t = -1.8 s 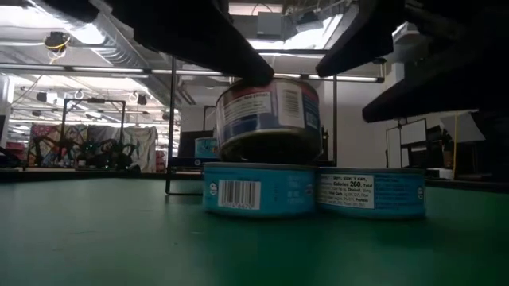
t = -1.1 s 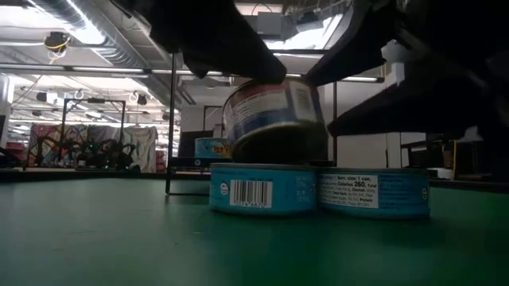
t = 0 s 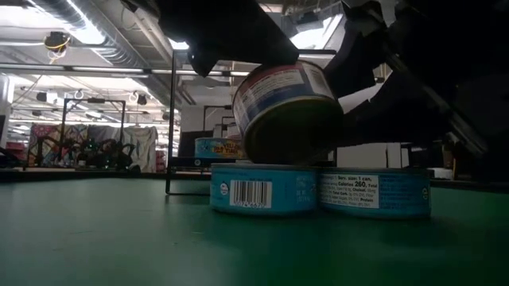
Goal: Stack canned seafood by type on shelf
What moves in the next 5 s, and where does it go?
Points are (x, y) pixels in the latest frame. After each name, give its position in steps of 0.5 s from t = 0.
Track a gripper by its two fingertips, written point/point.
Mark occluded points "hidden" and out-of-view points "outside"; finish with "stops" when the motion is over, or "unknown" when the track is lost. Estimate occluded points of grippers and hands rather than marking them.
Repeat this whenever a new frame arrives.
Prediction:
red, white and blue can: (288, 112) (289, 82) (322, 70) (355, 57) (370, 51) (355, 65) (335, 91) (311, 101) (292, 112) (289, 112) (287, 112)
robot's left gripper: (292, 57)/(292, 57) (288, 17)/outside outside outside outside outside outside outside stops
robot's right gripper: (307, 119)/(295, 91) (313, 81)/(298, 53) (404, 14)/outside (438, 34)/(418, 15) (374, 54)/(366, 33) (391, 65)/(389, 49) (339, 88)/(336, 73) (310, 110)/(306, 94) (302, 112)/(298, 94) (298, 113)/(295, 96) (297, 114)/(293, 98)

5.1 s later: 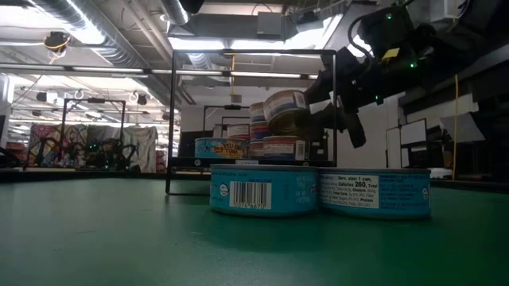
red, white and blue can: (286, 113) (286, 116) (287, 117) (287, 120) (285, 121) (285, 122) (287, 122) (289, 122) (291, 122) (293, 121) (295, 120)
red, white and blue can: (286, 149) (286, 149) (286, 149) (288, 149) (288, 149) (290, 149) (292, 149) (294, 149) (296, 148) stops
robot's right gripper: (297, 115)/(293, 98) (296, 129)/(291, 112) (296, 129)/(292, 111) (298, 130)/(294, 106) (295, 132)/(291, 111) (299, 134)/(295, 112) (300, 135)/(296, 113) (302, 136)/(295, 113) (300, 135)/(293, 112) stops

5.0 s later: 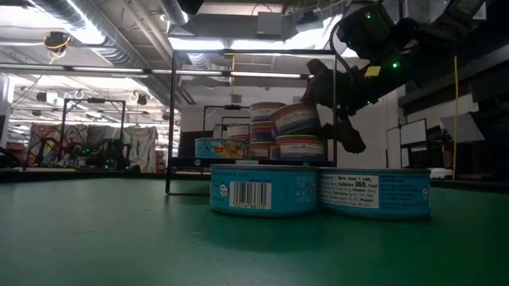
robot's left gripper: outside outside outside outside outside outside outside outside (298, 29)/(304, 23) (249, 88)/(256, 79) (251, 112)/(260, 102)
robot's right gripper: (302, 134)/(293, 110) (292, 122)/(285, 98) (307, 135)/(296, 111) (303, 135)/(292, 111) (305, 135)/(292, 111) (301, 133)/(288, 107) (296, 127)/(283, 100) stops

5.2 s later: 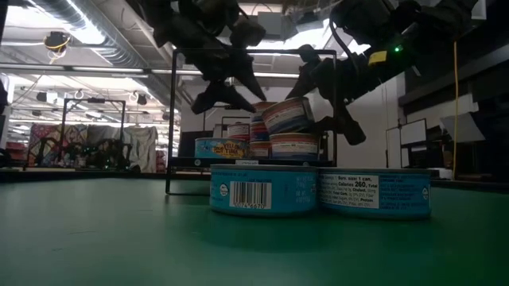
robot's left gripper: (256, 112)/(264, 102) (262, 120)/(271, 109) (266, 116)/(269, 112) (267, 115)/(267, 114) (267, 111)/(267, 111) (268, 109)/(268, 109) (269, 108)/(269, 108) (268, 108)/(268, 108) (264, 111)/(264, 111) (263, 112)/(263, 112) (263, 114)/(270, 103)
robot's right gripper: (296, 127)/(283, 99) (295, 126)/(282, 99) (295, 126)/(282, 99) (296, 125)/(283, 98) (297, 123)/(285, 96) (302, 124)/(289, 97) (306, 122)/(292, 96) (309, 126)/(295, 99) (312, 126)/(298, 100) (318, 123)/(304, 98) (317, 123)/(303, 98)

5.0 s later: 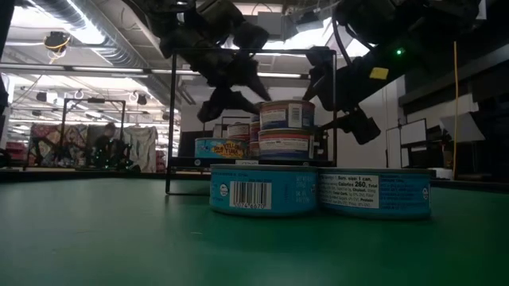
turquoise tuna can: (264, 191) (264, 191) (264, 191) (264, 191) (264, 191) (264, 191) (266, 190) (264, 189) (252, 186) (267, 162) (285, 121)
turquoise tuna can: (374, 193) (374, 193) (374, 193) (374, 193) (374, 193) (374, 193) (376, 193) (378, 193) (378, 193) (383, 193) (387, 193)
robot's left gripper: (263, 114)/(270, 103) (270, 74)/(275, 58) outside outside (275, 57)/(259, 45) (245, 123)/(224, 129) (234, 176)/(211, 195) (233, 178)/(227, 184) (234, 175)/(233, 175) (253, 139)/(253, 139) (280, 84)/(280, 84)
robot's right gripper: (317, 123)/(303, 98) (322, 118)/(310, 93) (340, 92)/(337, 67) (356, 78)/(359, 52) (344, 58)/(353, 36) (361, 21)/(353, 12) (372, 11)/(356, 12) (376, 9)/(357, 11) stops

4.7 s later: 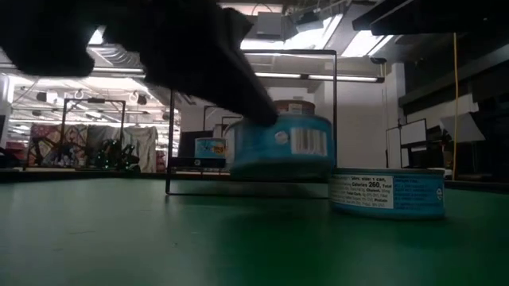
turquoise tuna can: (279, 147) (290, 104) (300, 60) (268, 78) (237, 91) (188, 101) (145, 109) (110, 107) (101, 88) (127, 54) (163, 58)
robot's left gripper: (270, 115)/(270, 115) (288, 57)/(288, 57) outside (262, 48)/(262, 48) (242, 55)/(242, 55) (186, 68)/(186, 68) (144, 84)/(144, 84) (108, 90)/(108, 90) (96, 83)/(96, 83) (128, 36)/(128, 36) (167, 48)/(167, 48)

